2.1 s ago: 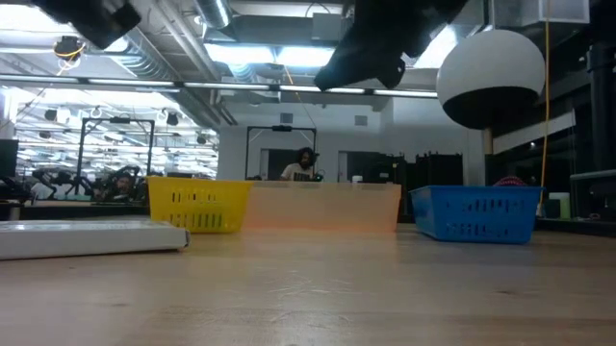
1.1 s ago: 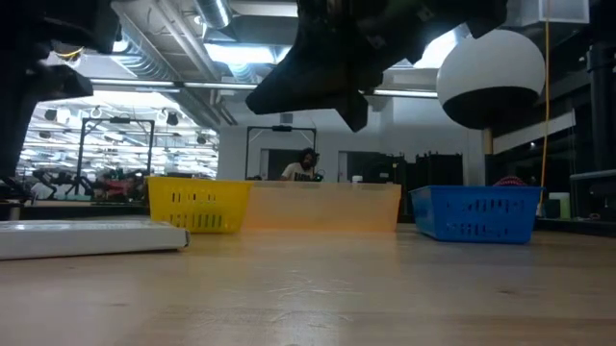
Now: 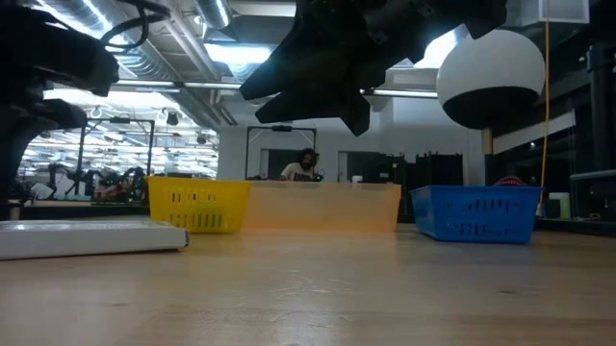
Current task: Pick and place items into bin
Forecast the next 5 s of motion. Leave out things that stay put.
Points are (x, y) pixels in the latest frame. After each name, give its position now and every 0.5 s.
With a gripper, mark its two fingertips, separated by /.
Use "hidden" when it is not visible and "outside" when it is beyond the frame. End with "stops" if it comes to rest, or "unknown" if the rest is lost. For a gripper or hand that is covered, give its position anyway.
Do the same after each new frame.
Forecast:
flat white cardboard box: (69, 237) (69, 234) (68, 231) (69, 229) (72, 230) (75, 233) (78, 236) (90, 235) (103, 233) (107, 233) (112, 234)
robot's left gripper: outside (3, 218)/(2, 218) outside outside (18, 236)/(17, 237) (29, 235)/(29, 235) (41, 233)/(40, 233) (41, 233)/(41, 233) (40, 233)/(39, 234) (39, 233)/(38, 233) (46, 232)/(46, 232)
robot's right gripper: (245, 95)/(255, 115) (245, 95)/(255, 115) (246, 96)/(256, 116) (230, 113)/(244, 140) (195, 149)/(213, 175) (179, 202)/(201, 222) (175, 230)/(199, 249) (186, 216)/(208, 235) (198, 193)/(216, 214) (223, 191)/(240, 214) (226, 194)/(242, 216)

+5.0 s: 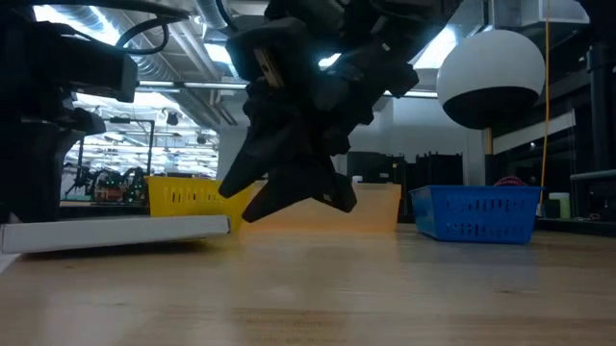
flat white cardboard box: (112, 234) (115, 234) (117, 234) (120, 234) (123, 234) (124, 232) (121, 222) (117, 211) (125, 188) (172, 108) (219, 63)
robot's left gripper: (46, 232)/(46, 232) (47, 232)/(47, 232) (49, 231)/(48, 232) (50, 231)/(50, 231) (53, 229)/(52, 229) (52, 229)/(51, 229) (57, 227)/(56, 227) (61, 226)/(61, 226) (42, 188)/(42, 188) (51, 35)/(50, 35) (70, 50)/(70, 50)
robot's right gripper: (226, 194)/(242, 216) (238, 162)/(253, 185) (241, 171)/(257, 194) (242, 183)/(275, 213) (220, 201)/(262, 234) (183, 209)/(229, 248) (161, 186)/(205, 232) (164, 182)/(183, 205) (167, 178)/(171, 184) (218, 92)/(219, 95) (252, 52)/(254, 54)

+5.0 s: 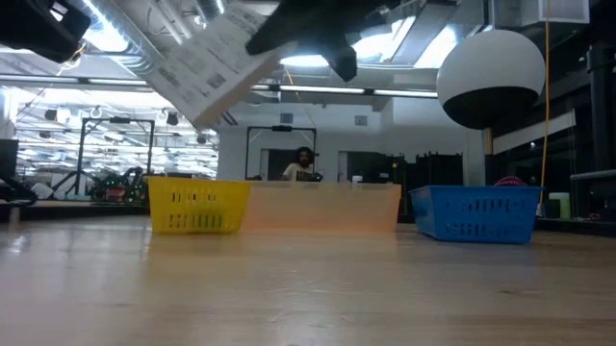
flat white cardboard box: (219, 63) (246, 85) (275, 108) (306, 134) (325, 163) (332, 175) (337, 185) (338, 188) (340, 194) (341, 202) (340, 208)
robot's left gripper: (70, 50)/(70, 50) (59, 5)/(58, 4) outside (111, 13)/(111, 13) (117, 17)/(116, 17) (119, 10)/(118, 9) (120, 8)/(119, 8) (120, 2)/(120, 2) outside outside (139, 1)/(138, 1)
robot's right gripper: (252, 52)/(254, 54) (260, 88)/(261, 89) (305, 96)/(306, 96) (330, 132)/(331, 132) (337, 155)/(338, 156) (346, 172)/(347, 174) (350, 178)/(355, 182) (349, 176)/(354, 180) (345, 173)/(357, 180) (348, 170)/(362, 177) (346, 130)/(357, 140)

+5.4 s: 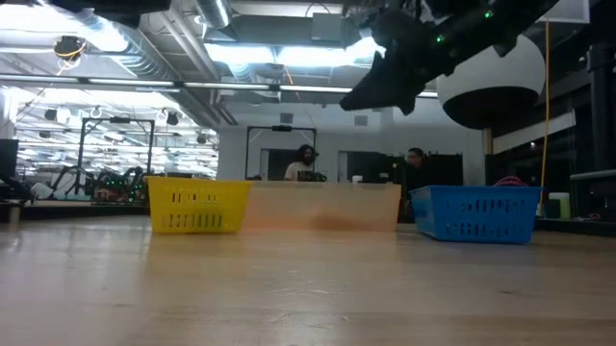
robot's left gripper: (167, 3)/(167, 2) (169, 35)/(169, 35) (149, 35)/(148, 35) (159, 62)/(159, 62) (166, 85)/(166, 85) stops
robot's right gripper: (340, 107)/(341, 107) (340, 78)/(340, 78) (353, 43)/(353, 43) (356, 38)/(356, 38) (350, 40)/(350, 40) (405, 31)/(405, 31) (473, 55)/(473, 55) (479, 68)/(479, 68) (480, 68)/(480, 68) (501, 76)/(501, 76) (501, 79)/(501, 79)

